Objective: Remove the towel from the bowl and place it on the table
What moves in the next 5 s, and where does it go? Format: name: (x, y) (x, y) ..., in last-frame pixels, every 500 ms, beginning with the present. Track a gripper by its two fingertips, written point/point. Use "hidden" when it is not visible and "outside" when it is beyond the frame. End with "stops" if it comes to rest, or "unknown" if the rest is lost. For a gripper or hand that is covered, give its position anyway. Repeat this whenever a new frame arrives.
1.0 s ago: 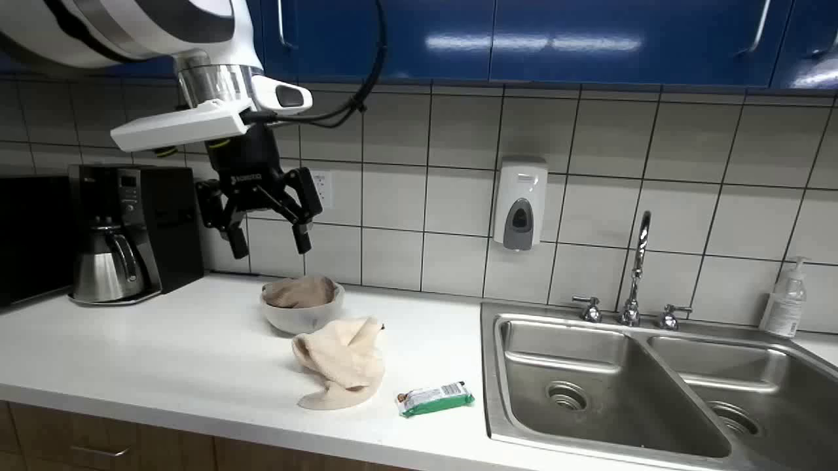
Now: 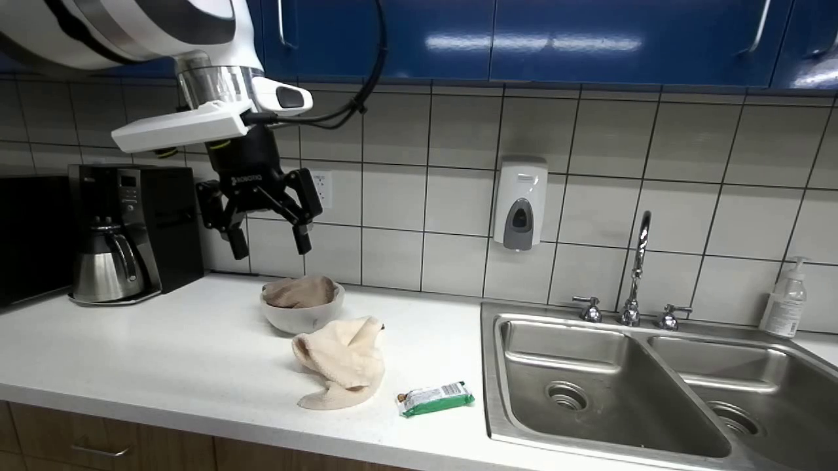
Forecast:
gripper: (306, 251)/(247, 257) (311, 260)/(255, 266) (320, 277)/(270, 283) (331, 283)/(286, 290) (332, 282)/(292, 289) (328, 286)/(290, 292) (325, 293)/(288, 298) (328, 303)/(293, 309) (325, 310)/(301, 314) (316, 310)/(311, 311) (318, 299)/(314, 299)

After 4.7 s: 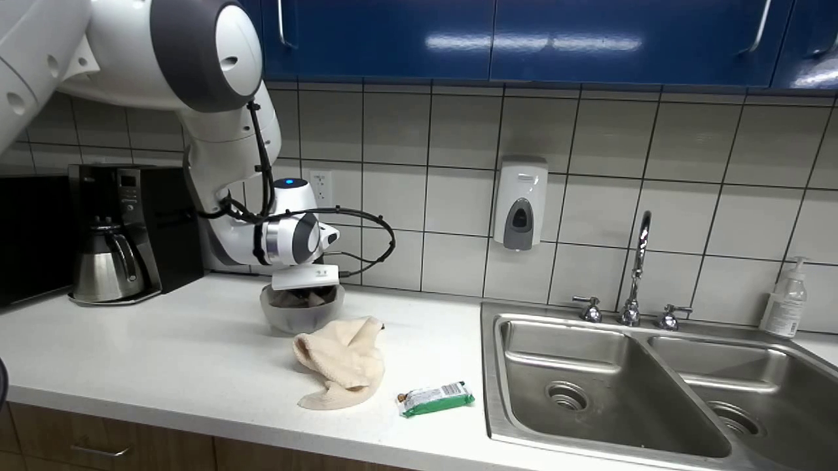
brown towel: (301, 302) (297, 292) (292, 283) (281, 271) (254, 256) (221, 285) (187, 314) (178, 332) (178, 344) stops
gripper: (318, 305)/(314, 306) (315, 294)/(312, 294) (303, 277)/(299, 277) (286, 261)/(282, 261) (258, 245)/(254, 246) (218, 255)/(214, 256) (185, 295)/(180, 297) (185, 323)/(179, 325) (202, 324)/(170, 333) (211, 316)/(161, 331) (207, 314)/(155, 326)

